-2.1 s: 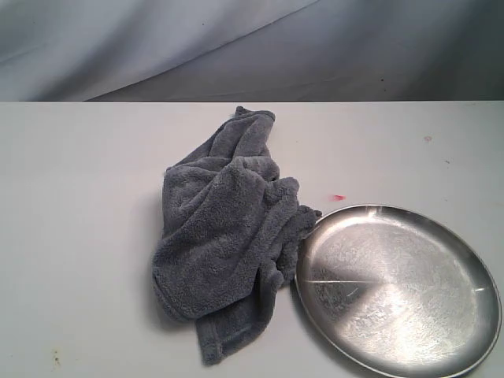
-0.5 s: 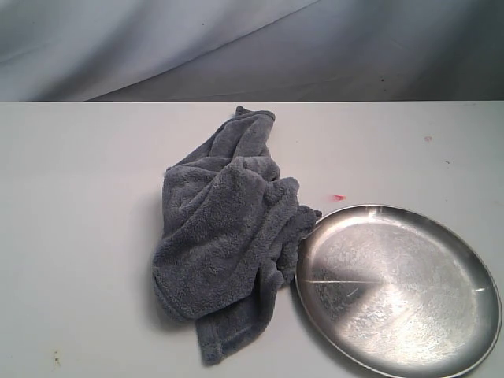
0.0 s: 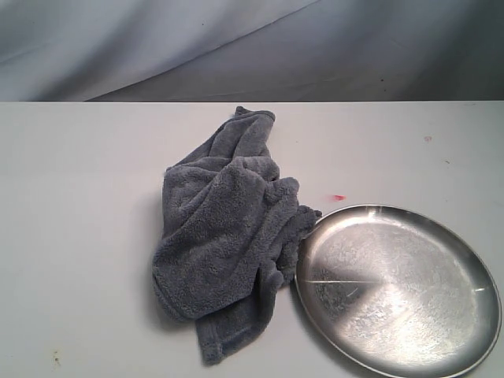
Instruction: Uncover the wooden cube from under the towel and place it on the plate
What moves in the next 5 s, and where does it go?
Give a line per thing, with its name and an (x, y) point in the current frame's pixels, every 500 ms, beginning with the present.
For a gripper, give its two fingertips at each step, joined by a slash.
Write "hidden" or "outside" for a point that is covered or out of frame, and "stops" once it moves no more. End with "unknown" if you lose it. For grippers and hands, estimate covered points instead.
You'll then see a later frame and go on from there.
robot's right gripper: outside outside (434, 188)/(434, 188) (338, 198)/(338, 198) (304, 204)/(304, 204) (307, 185)/(307, 185) (257, 119)/(257, 119) (168, 223)/(168, 223) (295, 296)/(295, 296) (393, 209)/(393, 209) (341, 127)/(341, 127)

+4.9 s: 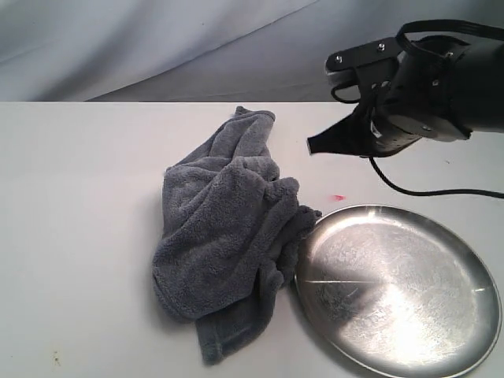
robot's right gripper: (362, 142)/(362, 142) (261, 102)/(261, 102) (164, 147)/(164, 147) (176, 261)/(176, 261) (236, 301)/(236, 301) (327, 303)/(327, 303) (322, 267)/(322, 267) (296, 288)/(296, 288) (236, 232)/(236, 232) (246, 175)/(246, 175) (219, 202)/(275, 201)

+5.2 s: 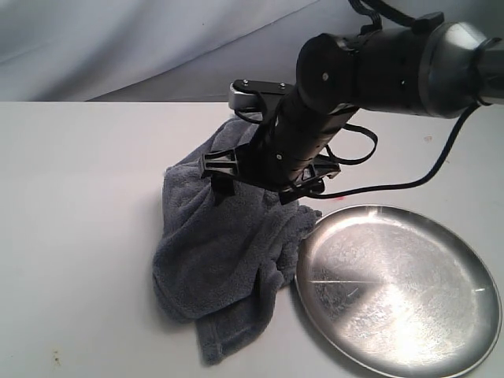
grey towel: (228, 235) (228, 235) (230, 235) (233, 232) (245, 220) (262, 204) (279, 187) (272, 195) (272, 196) (278, 195) (279, 195)
robot's right gripper: (215, 200)/(277, 199) (214, 212)/(273, 211) (226, 209)/(248, 210) (240, 190)/(241, 190) (240, 115)/(241, 115) (309, 67)/(311, 68) (322, 93)/(323, 93) (323, 166)/(324, 167) (326, 180)/(341, 179) (374, 178)/(405, 171) (349, 160)/(417, 144)

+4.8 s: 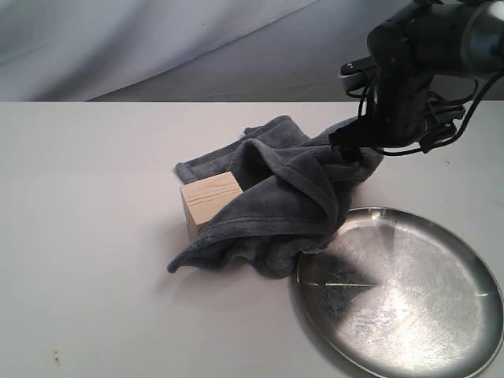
robot's right gripper: (356, 166)/(419, 150) (326, 139)/(394, 123) (218, 161)/(288, 149) (196, 149)/(267, 143) (162, 155)/(233, 135) (164, 173)/(227, 152) (175, 193)/(234, 169) (180, 200)/(238, 175) (186, 226)/(241, 201) (188, 225)/(237, 203) (181, 223)/(229, 204)

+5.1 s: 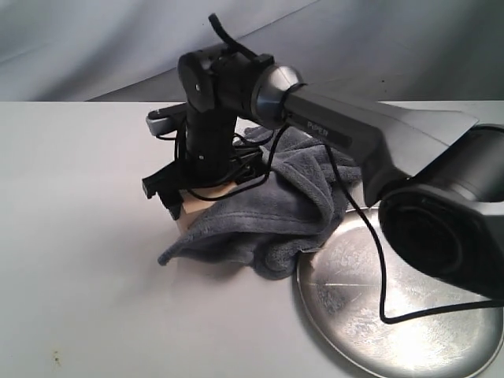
grey towel: (277, 195) (262, 192) (252, 193) (253, 207) stops
wooden cube: (207, 205) (180, 159) (165, 139) (173, 145) (240, 183) (295, 204) (343, 219) (390, 234) (392, 249) stops
robot's right gripper: (174, 213)/(224, 195) (132, 149)/(196, 135) (83, 129)/(151, 105) (125, 151)/(185, 114) (187, 191)/(241, 147) (354, 245)/(419, 224) (360, 214)/(426, 217) (357, 222)/(419, 224) (351, 224)/(428, 225) (354, 223)/(433, 222) (411, 206)/(464, 201)

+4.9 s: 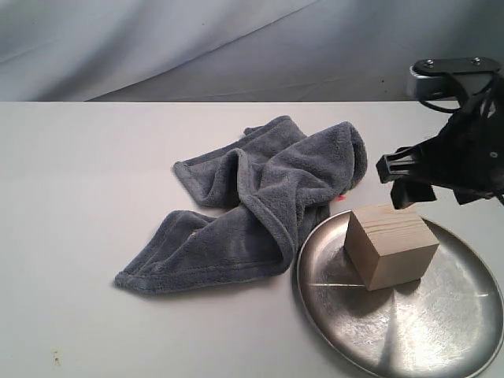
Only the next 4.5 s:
robot's right gripper: (396, 200)/(455, 196) (451, 230)/(479, 229) (498, 260)/(498, 260) outside outside outside stops

